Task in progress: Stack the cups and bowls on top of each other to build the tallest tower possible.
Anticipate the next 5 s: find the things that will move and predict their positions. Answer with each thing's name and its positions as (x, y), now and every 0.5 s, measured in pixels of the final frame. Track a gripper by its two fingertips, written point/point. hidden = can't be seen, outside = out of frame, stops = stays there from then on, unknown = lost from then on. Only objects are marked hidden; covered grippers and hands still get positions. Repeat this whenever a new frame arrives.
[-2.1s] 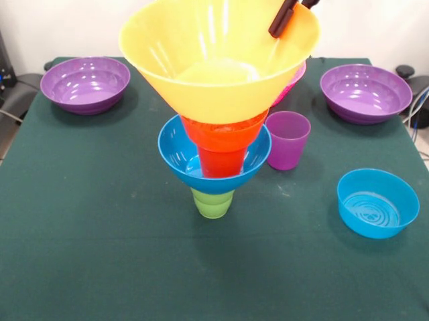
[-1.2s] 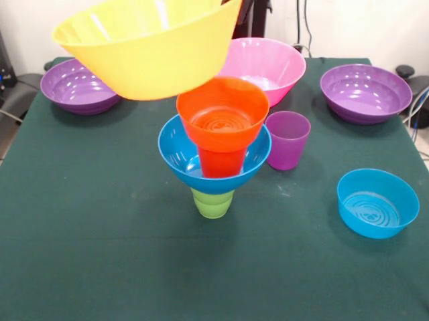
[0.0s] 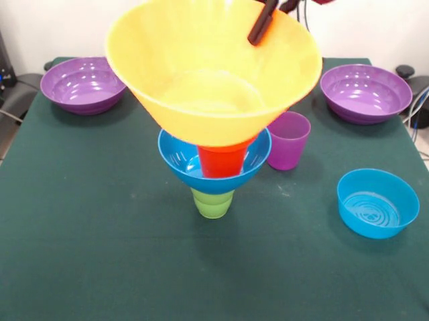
large yellow bowl: (214, 70) (227, 87) (225, 91) (229, 87) (231, 81) (248, 77) (261, 69) (265, 60) (258, 62) (243, 60) (243, 54)
red robot gripper: (253, 43)/(259, 45) (265, 64)/(272, 66) (261, 68)/(267, 70) (261, 63)/(267, 65) (263, 57)/(269, 60) (278, 53)/(285, 56) (292, 45)/(299, 48) (300, 39)/(306, 41) (300, 41)/(307, 44) (288, 41)/(295, 44) (286, 36)/(292, 39)

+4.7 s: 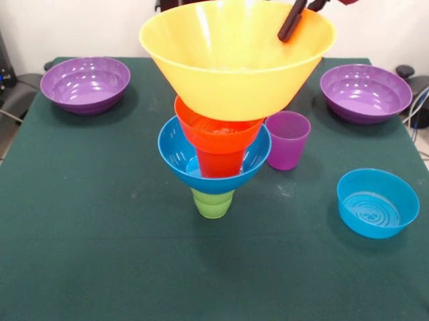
large yellow bowl: (237, 58) (246, 51) (252, 46) (242, 49) (238, 60) (234, 64) (233, 64) (232, 64) (231, 64) (230, 64) (227, 64)
red robot gripper: (283, 40)/(290, 43) (287, 33)/(294, 36) (289, 28)/(296, 31) (280, 33)/(286, 35) (273, 42)/(280, 45) (268, 47)/(275, 50) (266, 48)/(273, 50) (265, 47)/(272, 50) (265, 47)/(272, 50) (264, 47)/(271, 50) (260, 47)/(267, 50)

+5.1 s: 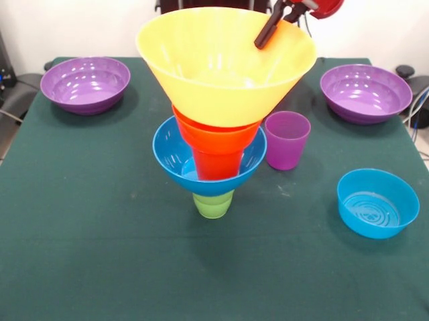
large yellow bowl: (226, 64) (220, 63) stops

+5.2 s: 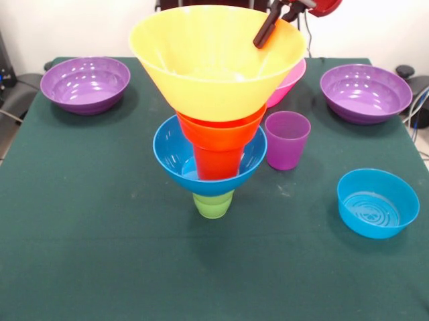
large yellow bowl: (218, 60) (216, 59) (210, 58) (205, 58) (203, 58) (207, 57) (212, 58) (217, 59) (216, 59) (213, 60) (218, 60)
small orange bowl: (221, 114) (218, 112) (211, 110) (205, 111) (202, 110) (206, 109) (210, 111) (214, 112) (213, 113) (211, 114) (214, 115)
red robot gripper: (257, 46)/(264, 49) (258, 48)/(265, 50) (259, 50)/(266, 53) (259, 53)/(265, 56) (259, 55)/(266, 58) (265, 57)/(272, 59) (270, 58)/(277, 61) (273, 60)/(280, 62) (273, 60)/(279, 62) (270, 61)/(277, 64) (274, 62)/(281, 65)

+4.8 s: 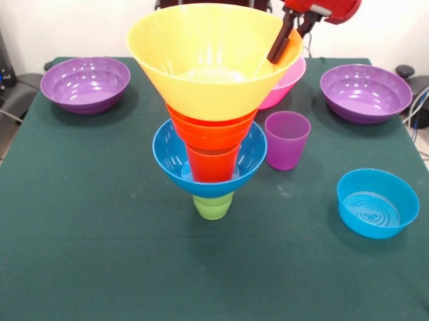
large yellow bowl: (215, 60) (220, 61) (222, 62) (222, 62) (217, 58) (234, 54) (239, 54) (236, 54) (233, 55) stops
small orange bowl: (212, 114) (217, 116) (218, 117) (219, 117) (213, 112) (220, 103) (222, 100) (218, 102) (215, 103) (212, 104) (208, 103)
orange cup: (212, 158) (214, 159) (215, 160) (215, 160) (212, 155) (211, 148) (207, 146) (203, 147) (198, 147) (195, 147) (194, 147)
red robot gripper: (272, 62)/(279, 64) (276, 63)/(283, 65) (278, 63)/(285, 66) (278, 64)/(285, 66) (268, 65)/(298, 72) (269, 72)/(299, 79) (269, 74)/(299, 81) (265, 77)/(295, 83) (261, 79)/(292, 85) (258, 80)/(289, 85) (258, 71)/(289, 75)

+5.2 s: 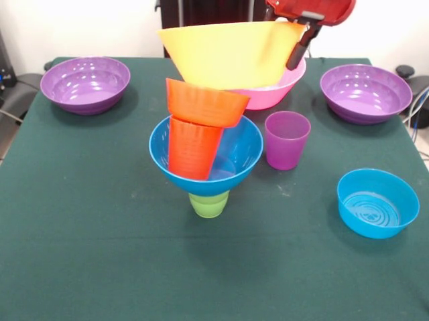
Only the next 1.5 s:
red robot gripper: (259, 63)/(290, 68) (263, 60)/(294, 65) (262, 56)/(293, 61) (268, 48)/(299, 53)

